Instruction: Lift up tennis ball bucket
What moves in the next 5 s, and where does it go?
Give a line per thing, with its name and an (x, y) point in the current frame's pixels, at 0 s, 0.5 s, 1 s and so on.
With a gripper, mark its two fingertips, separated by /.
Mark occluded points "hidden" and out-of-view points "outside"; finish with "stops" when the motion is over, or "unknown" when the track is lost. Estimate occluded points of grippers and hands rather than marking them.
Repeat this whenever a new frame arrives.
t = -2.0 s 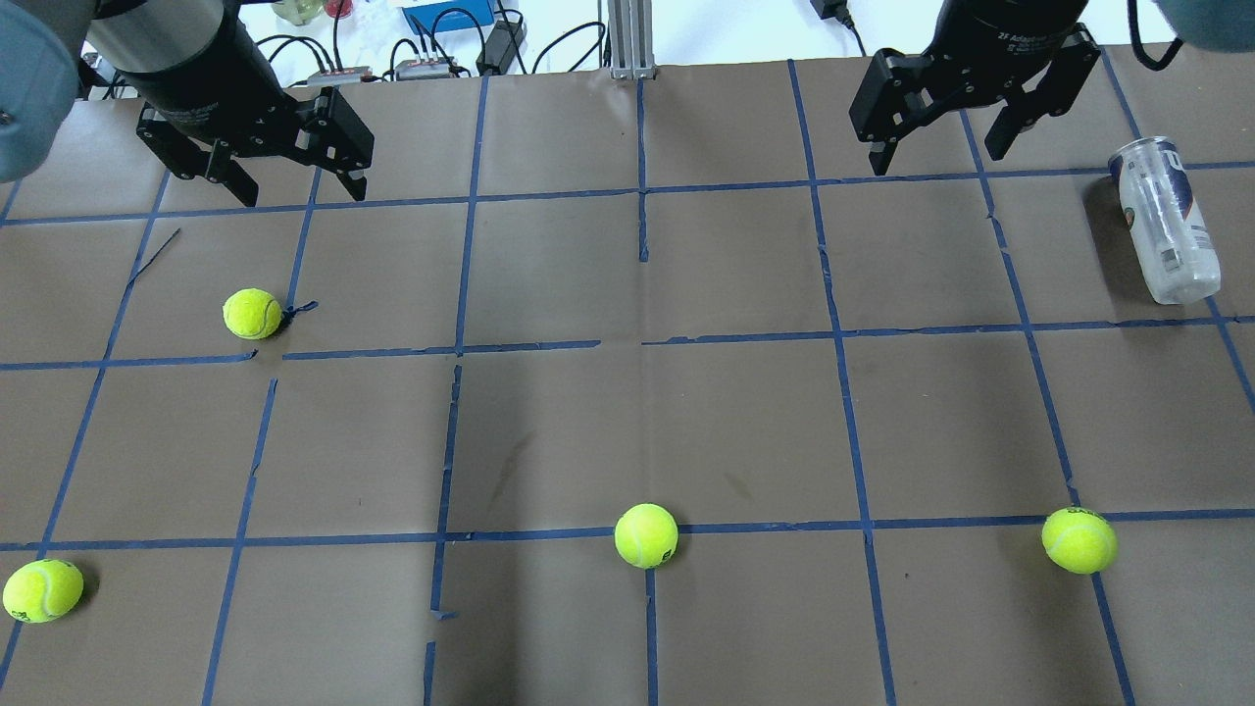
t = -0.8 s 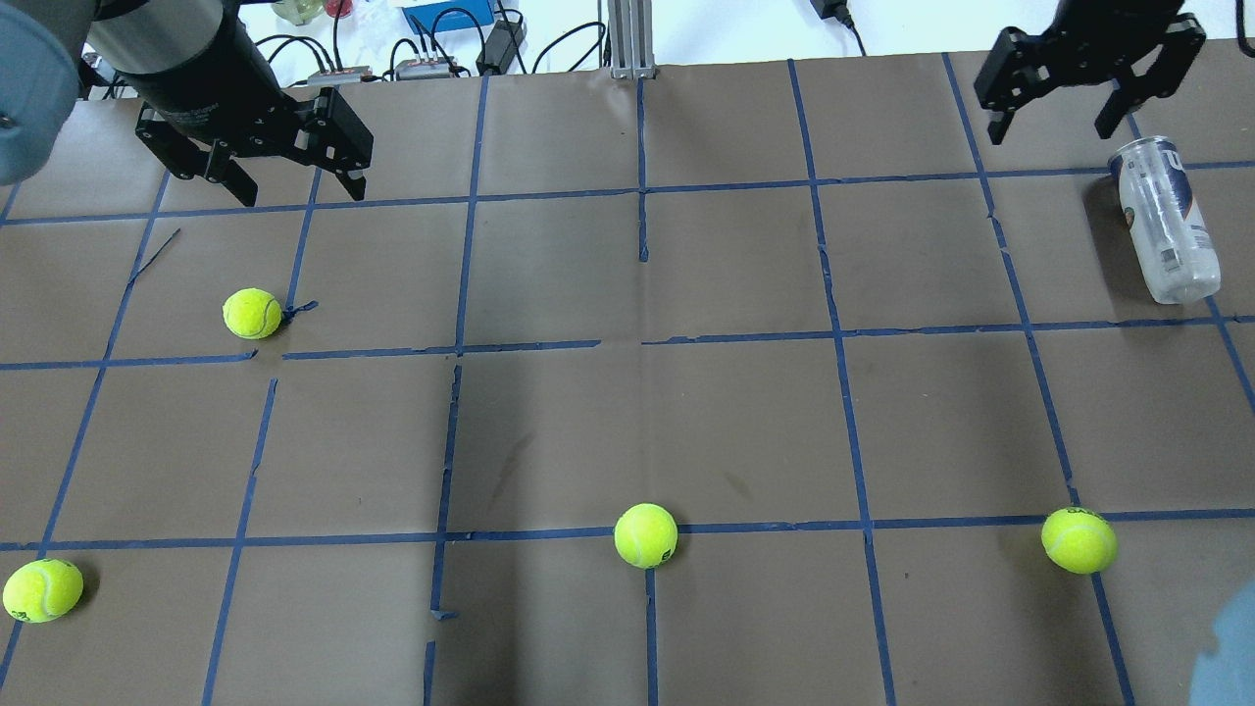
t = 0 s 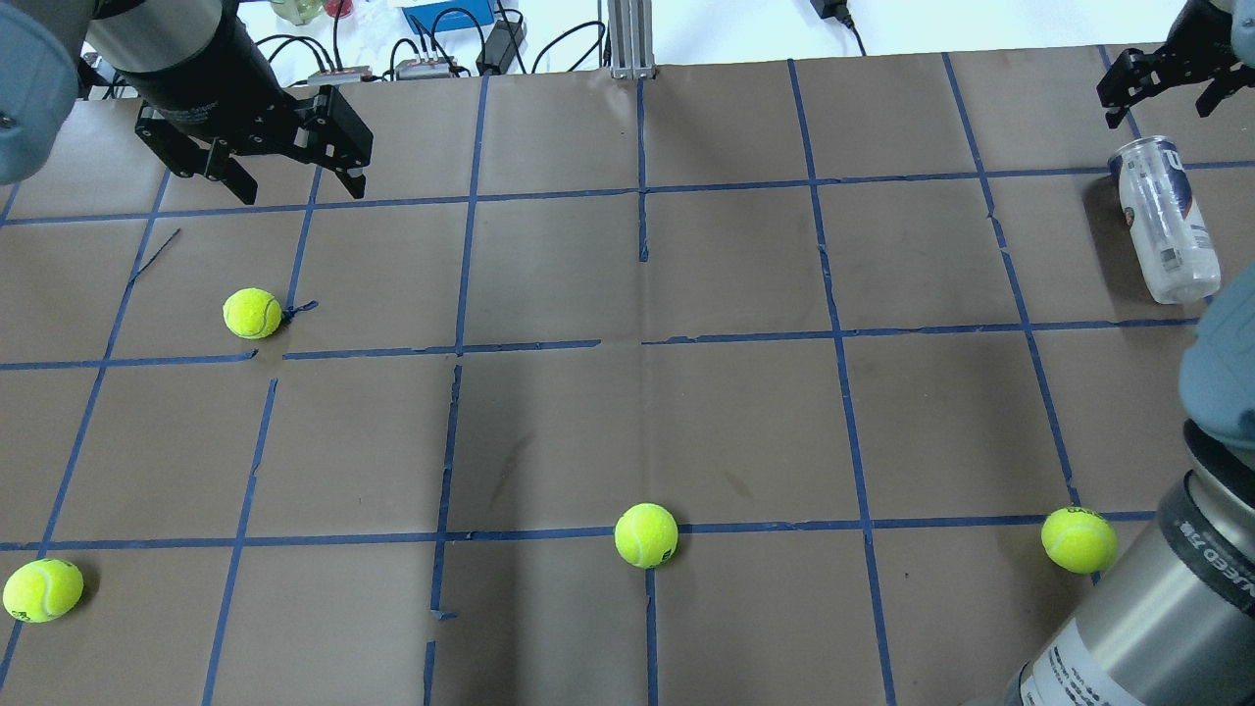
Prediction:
clear tennis ball can: (1165, 220) (1165, 220) (1165, 220) (1165, 220) (1165, 211) (1126, 190) (943, 192) (837, 215) (694, 268) (624, 301) (590, 319)
robot's right gripper: (1119, 116)/(1203, 105) (1138, 121)/(1216, 109) (1130, 142)/(1203, 133) (1117, 160)/(1184, 156) (1125, 162)/(1179, 159) (1062, 130)/(1113, 121) (852, 154)/(891, 128) (715, 202)/(744, 166) (617, 274)/(627, 228) (541, 333)/(540, 287) (528, 355)/(525, 301)

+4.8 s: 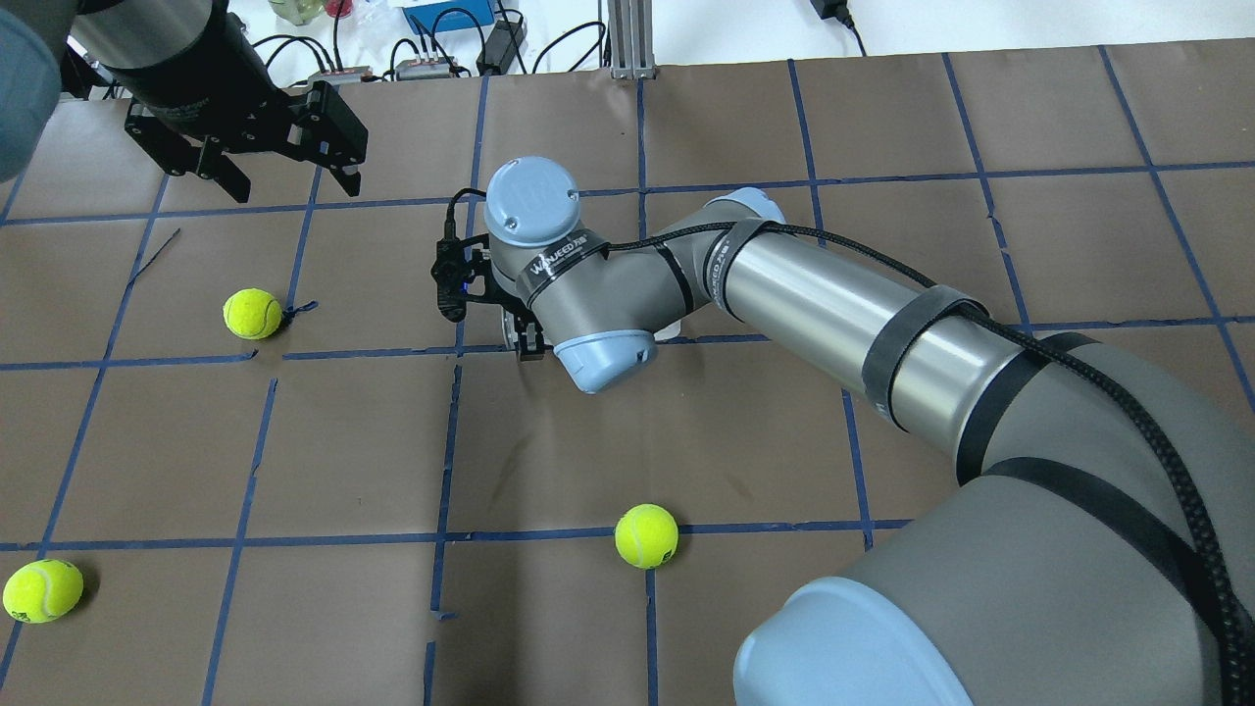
clear tennis ball can: (592, 318) (587, 321) (584, 309) (584, 294) stops
robot's left gripper: (249, 193)/(351, 187) (247, 194)/(350, 188) (252, 198)/(353, 192) (262, 200)/(361, 194) (273, 213)/(371, 206) (278, 230)/(375, 223) (271, 220)/(365, 217) (323, 232)/(403, 221) (408, 255)/(469, 236) (454, 280)/(505, 255) (485, 289)/(529, 264)
robot's right gripper: (527, 348)/(524, 300) (543, 344)/(542, 279) (671, 267)/(686, 203) (827, 237)/(866, 186) (869, 227)/(943, 194) (886, 239)/(987, 234) (908, 262)/(1017, 264) (910, 261)/(1019, 259) stops

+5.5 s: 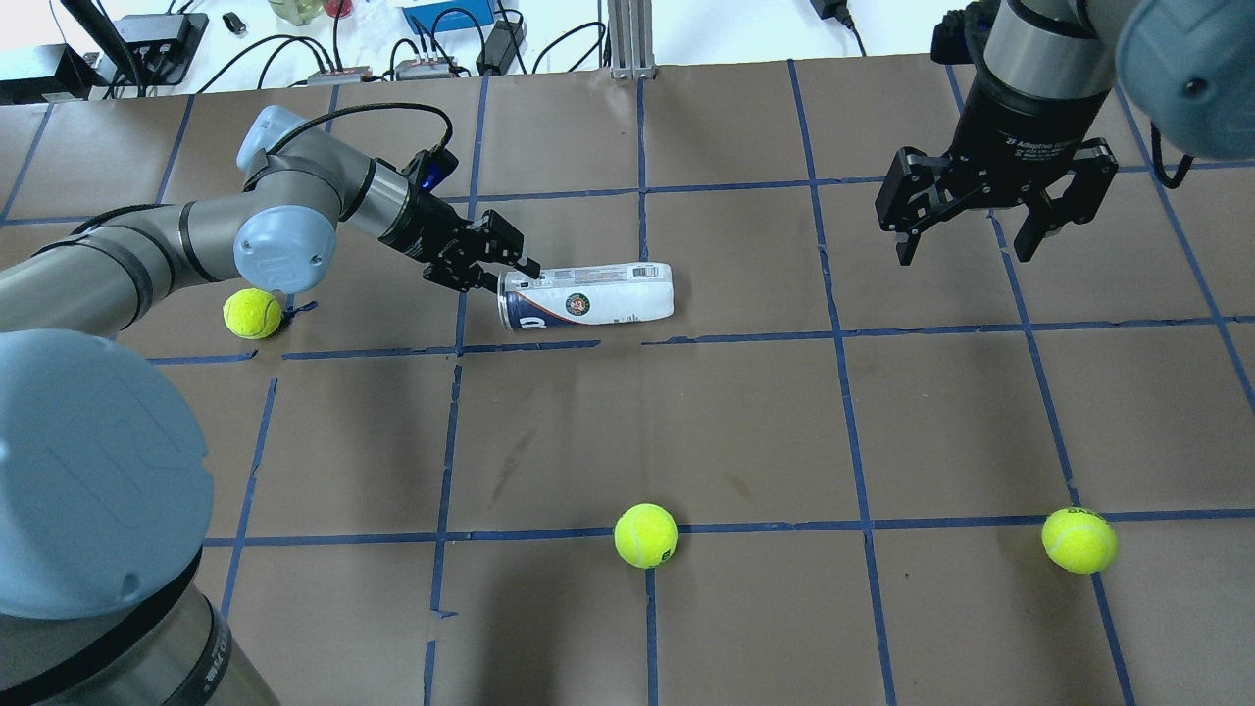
clear tennis ball can: (586, 296) (587, 274) (588, 253) (576, 234) (559, 215) (542, 197) (536, 199) (531, 202) stops
robot's left gripper: (504, 290)/(536, 269) (533, 252)/(537, 248) (550, 177)/(553, 174) (554, 120)/(558, 118) (540, 140)/(545, 140) (556, 161)/(560, 161) (563, 174)/(568, 175) (559, 178)/(563, 179) (532, 160)/(563, 168) (403, 143)/(491, 151) (315, 213)/(411, 216)

